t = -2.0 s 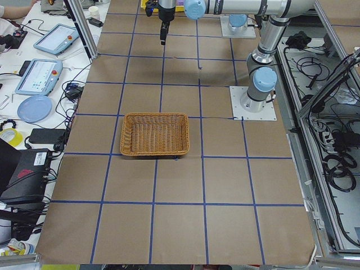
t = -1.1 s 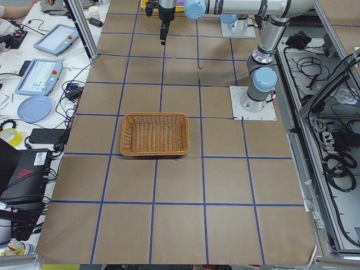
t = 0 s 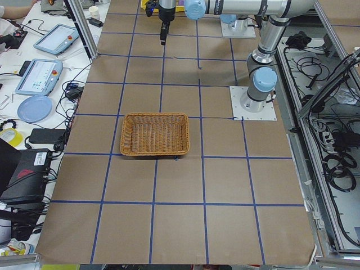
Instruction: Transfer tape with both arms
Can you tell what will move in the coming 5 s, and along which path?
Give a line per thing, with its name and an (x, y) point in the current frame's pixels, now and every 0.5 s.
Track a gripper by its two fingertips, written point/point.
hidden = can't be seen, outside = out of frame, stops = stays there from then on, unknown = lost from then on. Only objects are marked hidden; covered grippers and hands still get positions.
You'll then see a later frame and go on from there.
yellow tape roll: hidden hidden hidden hidden (178, 50) (180, 52) (181, 54) stops
robot's left gripper: (163, 46)/(166, 35) (163, 46)/(166, 35) (163, 46)/(166, 35) (163, 46)/(166, 35) (163, 46)/(166, 35) (163, 46)/(166, 35) (164, 46)/(167, 35) (169, 48)/(171, 37) (176, 51)/(175, 41) (183, 56)/(181, 47) (185, 60)/(183, 51)
robot's right gripper: outside outside (160, 7)/(160, 6) (165, 28)/(165, 27) (178, 46)/(179, 45) (183, 52)/(183, 49) (173, 46)/(174, 38) (163, 19)/(165, 11) outside outside outside

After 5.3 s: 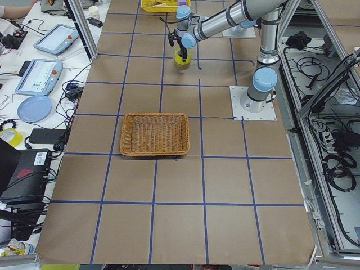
yellow tape roll: (183, 56) (181, 55) (174, 55) (165, 55) (158, 68) (151, 108) (153, 123) (154, 126) (154, 128) stops
robot's left gripper: (184, 62)/(182, 54) (183, 62)/(183, 59) (175, 53)/(175, 50) (164, 48)/(165, 45) (157, 79)/(158, 76) (147, 119)/(149, 116) (150, 134)/(151, 130) (150, 136)/(152, 125) (151, 105)/(153, 91) (157, 63)/(157, 51) (165, 44)/(165, 33)

